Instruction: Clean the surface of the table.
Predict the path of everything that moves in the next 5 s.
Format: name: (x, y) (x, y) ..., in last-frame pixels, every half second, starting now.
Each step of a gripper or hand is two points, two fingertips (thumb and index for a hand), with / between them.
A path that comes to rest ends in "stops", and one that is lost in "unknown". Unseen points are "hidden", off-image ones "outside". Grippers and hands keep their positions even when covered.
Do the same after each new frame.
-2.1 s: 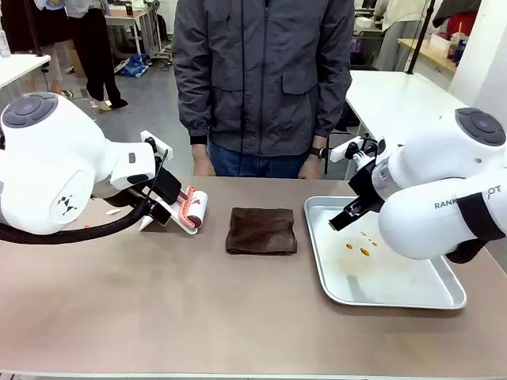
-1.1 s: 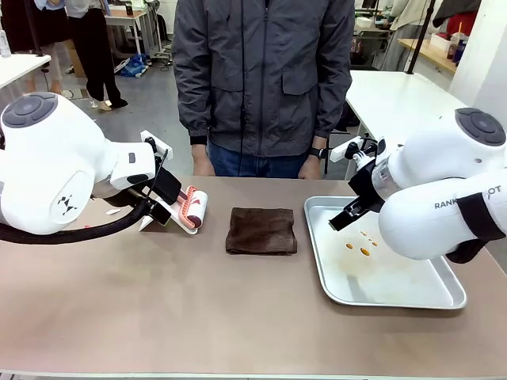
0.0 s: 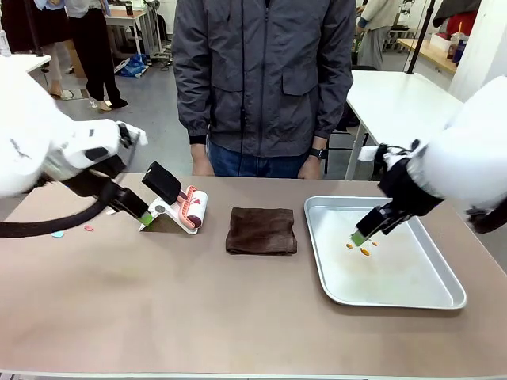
robot's left gripper: (147, 223)/(122, 210) (60, 200)/(45, 205) outside (7, 157)/(10, 187) (5, 155)/(9, 186) (8, 143)/(5, 174) (76, 125)/(60, 150) (136, 154)/(113, 170) (139, 160)/(116, 176) (155, 163)/(129, 180) (166, 167)/(140, 184)
robot's right gripper: (382, 231)/(356, 239) (417, 218)/(398, 203) (476, 229)/(479, 199) (496, 239)/outside (495, 241)/outside (481, 224)/(487, 195) (391, 202)/(377, 179) (320, 232)/(290, 212) (310, 239)/(280, 219) (302, 231)/(271, 215) (292, 225)/(260, 214)

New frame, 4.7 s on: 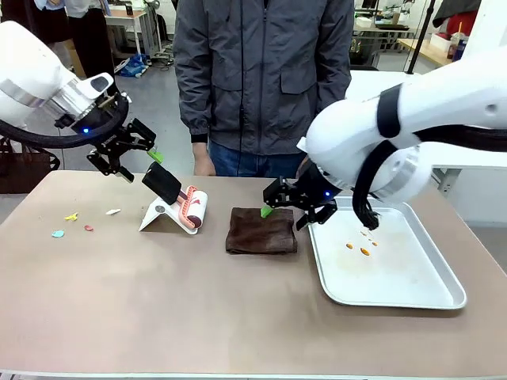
lint roller with black handle: (177, 196) (177, 196) (177, 196) (177, 196) (177, 196) (177, 196) (177, 196) (178, 195) (179, 193) (180, 191) (179, 177)
robot's left gripper: (161, 163)/(135, 180) (167, 169)/(140, 186) (169, 171)/(143, 188) (169, 170)/(143, 187) (169, 171)/(143, 187) (170, 173)/(144, 189) (165, 184)/(158, 188) (164, 181)/(163, 181) (168, 175)/(162, 179) (169, 174)/(163, 178) (166, 158)/(161, 163)
robot's right gripper: (296, 228)/(264, 214) (293, 225)/(260, 216) (296, 221)/(262, 217) (293, 232)/(259, 229) (293, 234)/(260, 229) (294, 232)/(261, 227) (287, 234)/(269, 231) (279, 230)/(275, 230) (279, 229)/(276, 228) (279, 229)/(276, 228) (275, 218)/(272, 217)

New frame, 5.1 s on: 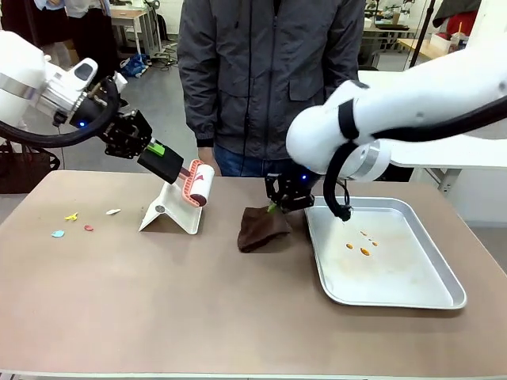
lint roller with black handle: (179, 173) (153, 155) (101, 156) (73, 164) (45, 171) (30, 191) stops
brown cloth: (263, 227) (260, 212) (297, 233) (341, 230) (384, 227) (415, 228) stops
hand on the left: (220, 180)/(214, 189) (221, 180)/(215, 189) (221, 180)/(215, 188) (220, 179)/(214, 187) (220, 178)/(213, 187) (219, 177)/(213, 186) (218, 177)/(212, 185) (217, 177)/(211, 185) (217, 175)/(211, 184) (214, 167)/(210, 173) (159, 149)/(137, 155)
robot's left gripper: (164, 155)/(160, 160) (136, 137)/(134, 144) (80, 138)/(82, 146) (24, 160)/(28, 169) outside outside outside stops
robot's right gripper: (274, 214)/(271, 213) (261, 194)/(259, 191) (298, 210)/(297, 206) (342, 188)/(342, 184) (397, 195)/(398, 191) (421, 211)/(422, 207) stops

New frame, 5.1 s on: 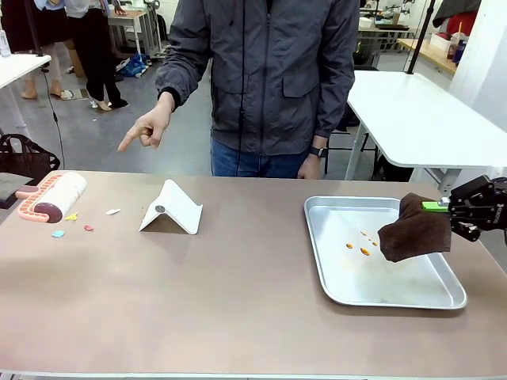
lint roller with black handle: (32, 194) (32, 194) (22, 203) (12, 211) (2, 207) (6, 209) (18, 215) (22, 215) (30, 213) (40, 208) (55, 205)
hand on the left: (145, 145)/(119, 151) (144, 146)/(120, 154) (147, 148)/(123, 156) (149, 150)/(126, 158) (152, 151)/(128, 159) (154, 151)/(130, 159) (162, 153)/(141, 160) (189, 158)/(182, 165) (208, 180)/(202, 188) (199, 183)/(193, 192) (198, 182)/(193, 192)
robot's left gripper: outside outside outside outside outside outside outside outside outside (12, 198)/(8, 205) (32, 193)/(28, 200)

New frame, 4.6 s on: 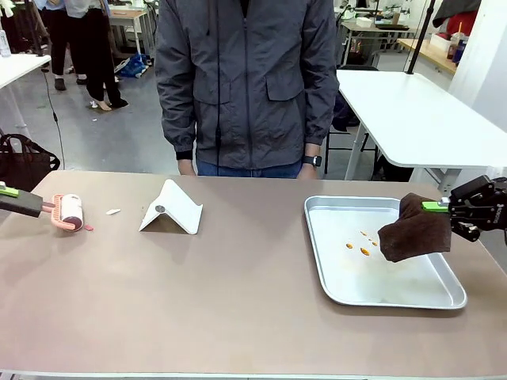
lint roller with black handle: (42, 207) (58, 205) (77, 202) (94, 200) (86, 194) (51, 181) (1, 199) hidden hidden hidden (23, 219)
white paper scrap: (113, 211) (113, 211) (113, 211) hidden hidden (84, 172) (13, 194) hidden hidden hidden (61, 216)
hand on the left: (197, 184)/(192, 193) (199, 182)/(193, 191) (208, 180)/(202, 189) (223, 179)/(217, 188) stops
hand on the right: (296, 183)/(303, 192) (297, 183)/(303, 192) (302, 183)/(308, 192) (312, 183)/(318, 192) (317, 183)/(322, 192) (317, 183)/(322, 192) (314, 183)/(320, 192) stops
robot's left gripper: (15, 196)/(11, 204) (36, 192)/(32, 199) (55, 190)/(51, 197) (76, 188)/(73, 195) (78, 187)/(74, 193) (25, 167)/(25, 175) outside outside outside outside outside

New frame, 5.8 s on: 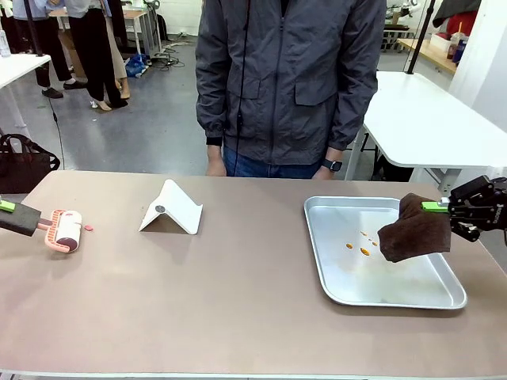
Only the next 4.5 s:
lint roller with black handle: (39, 225) (49, 223) (60, 223) (73, 220) (60, 223) (27, 229) (2, 235) stops
blue paper scrap: hidden (68, 235) (92, 233) hidden hidden hidden (21, 258) stops
yellow paper scrap: hidden hidden hidden (113, 214) (88, 216) (47, 221) (14, 224) stops
robot's left gripper: (11, 210)/(7, 217) (24, 208)/(19, 215) (36, 209)/(32, 215) (56, 207)/(51, 213) (42, 190)/(40, 197) outside outside outside stops

